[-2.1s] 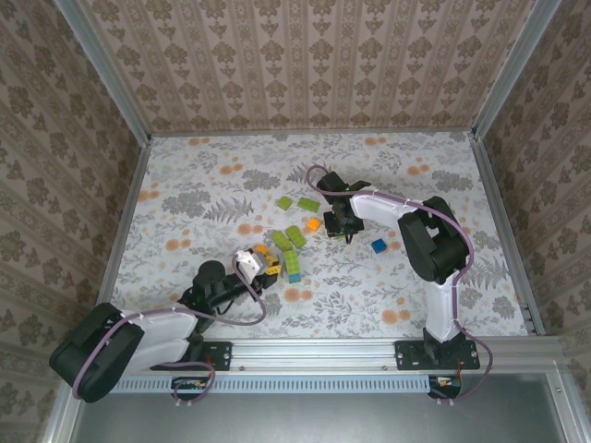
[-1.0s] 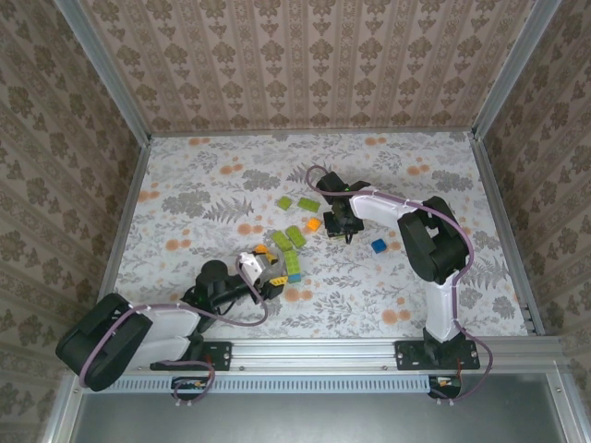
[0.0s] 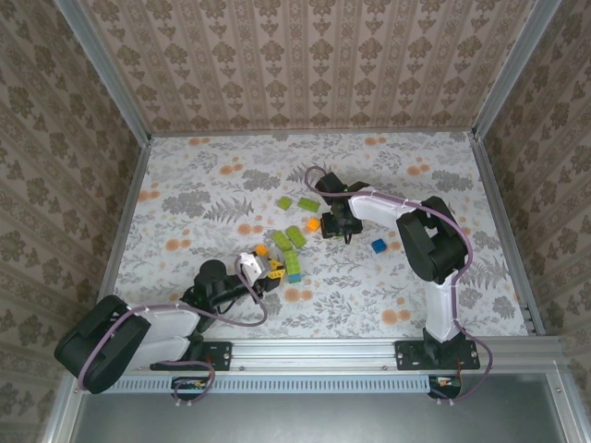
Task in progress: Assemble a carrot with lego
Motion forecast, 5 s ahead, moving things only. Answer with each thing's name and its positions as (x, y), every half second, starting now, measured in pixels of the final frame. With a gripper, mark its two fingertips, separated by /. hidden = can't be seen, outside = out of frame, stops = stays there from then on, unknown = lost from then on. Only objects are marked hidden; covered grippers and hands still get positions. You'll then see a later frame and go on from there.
green and blue lego stack: (293, 267) (293, 267) (293, 267) (293, 267) (293, 268) (294, 269) (300, 281) (306, 293) (305, 295) hidden (303, 294)
robot's left gripper: (282, 266)/(284, 271) (279, 261)/(279, 262) (255, 242)/(255, 242) (236, 238)/(237, 238) (236, 239)/(238, 240) (235, 239)/(239, 240) (235, 239)/(240, 241) (235, 241)/(242, 243) (232, 241)/(246, 244) (224, 238)/(251, 244) (223, 237)/(251, 243)
robot's right gripper: (330, 233)/(348, 231) (318, 230)/(340, 225) (298, 259)/(323, 249) (287, 269)/(311, 256) (280, 267)/(304, 255) (288, 267)/(302, 259) (291, 272)/(301, 262) (303, 293)/(308, 282) (302, 298)/(307, 287) (298, 300)/(303, 286) (298, 305)/(305, 282)

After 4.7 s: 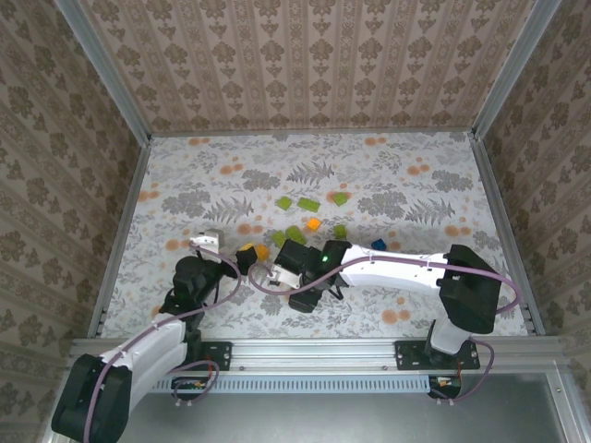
robot's left gripper: (223, 237)/(251, 243) (228, 236)/(257, 245) (254, 241)/(278, 264) (268, 250)/(286, 280) (272, 253)/(289, 285) (273, 253)/(289, 284) (273, 253)/(290, 283) (278, 257)/(292, 289) (289, 272)/(298, 306) (297, 272)/(304, 305) (305, 280)/(307, 304)
robot's right gripper: (298, 303)/(304, 285) (297, 300)/(306, 274) (332, 231)/(358, 220) (331, 237)/(355, 231) (331, 228)/(352, 223) (334, 228)/(350, 225) (333, 228)/(348, 226) (336, 231)/(349, 229) stops

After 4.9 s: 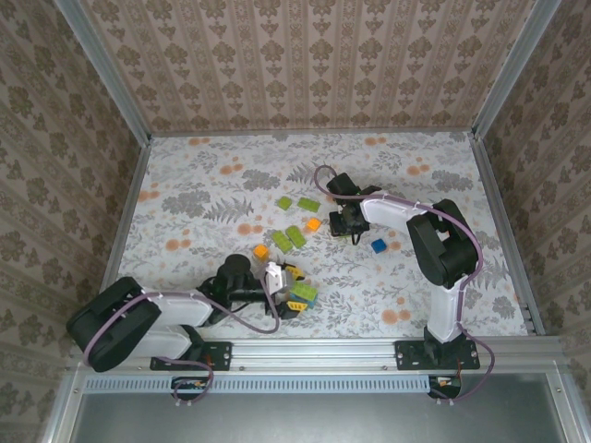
green and blue lego stack: (303, 294) (304, 294) (306, 293) (306, 293) (306, 293) (309, 290) (311, 288) stops
small lime green lego brick: (340, 232) (345, 236) (348, 241) (348, 244) hidden (326, 279) stops
robot's left gripper: (303, 279)/(306, 305) (305, 284)/(306, 298) (305, 285)/(306, 298) (304, 286)/(306, 301) (305, 288)/(306, 299) (307, 285)/(309, 296) (310, 283)/(312, 293) stops
robot's right gripper: (338, 231)/(348, 230) (338, 231)/(348, 230) (344, 239)/(353, 238) (342, 244)/(351, 243) (335, 262)/(345, 260) (326, 269)/(336, 268) (317, 277)/(327, 275) (319, 276)/(329, 275) (317, 275)/(328, 274) (322, 273)/(332, 272) (323, 274)/(333, 273)

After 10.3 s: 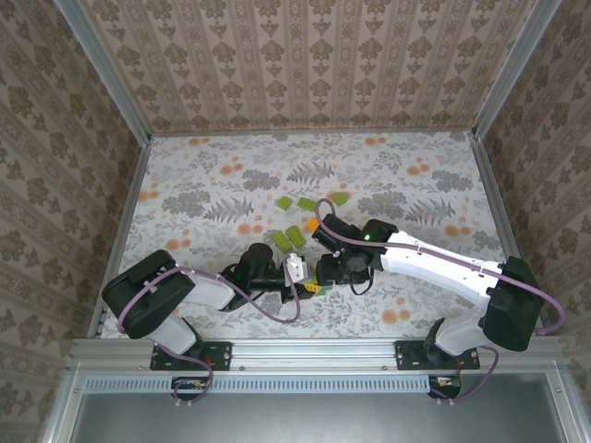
robot's left gripper: (318, 276)/(319, 287) (318, 276)/(319, 287) (318, 276)/(319, 287) (318, 275)/(320, 286) (318, 275)/(320, 286) (319, 276)/(320, 286) (319, 276)/(320, 286) (319, 276)/(320, 286) (315, 277)/(317, 291) (308, 279)/(312, 300) (306, 277)/(310, 298)
robot's right gripper: (325, 279)/(343, 278) (322, 276)/(340, 274) (327, 273)/(339, 272) (330, 273)/(340, 272) (329, 273)/(339, 272) (328, 274)/(339, 273) (326, 275)/(340, 272) (324, 275)/(343, 271) (323, 275)/(342, 271) (317, 275)/(337, 271) (314, 273)/(336, 268)

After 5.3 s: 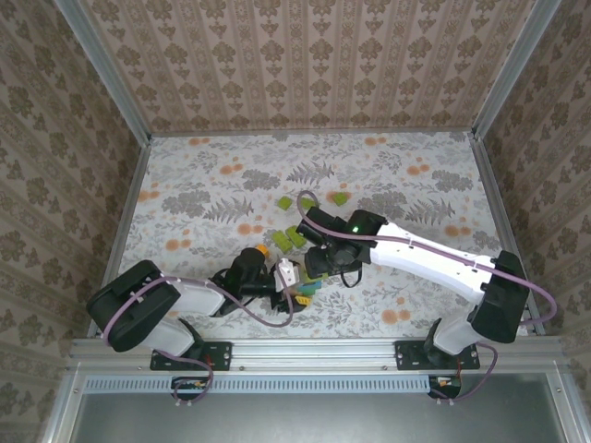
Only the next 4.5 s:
small lime green lego brick: (320, 271) (321, 271) (320, 270) (318, 264) (316, 260) (311, 258) (307, 258) (302, 259) (301, 263) (299, 267)
robot's left gripper: (306, 275)/(310, 299) (301, 269)/(308, 301) (295, 264)/(306, 295) (295, 266)/(306, 297) (296, 267)/(306, 298) (297, 267)/(306, 298) (298, 266)/(308, 297) (297, 265)/(307, 295) (295, 262)/(306, 291) (294, 260)/(306, 290)
robot's right gripper: (315, 269)/(337, 265) (330, 292)/(352, 287) (331, 283)/(354, 280) (336, 277)/(358, 273) (335, 264)/(356, 261) (326, 253)/(348, 250) (318, 250)/(339, 246) (309, 245)/(329, 240) (302, 245)/(321, 239) (295, 254)/(313, 247)

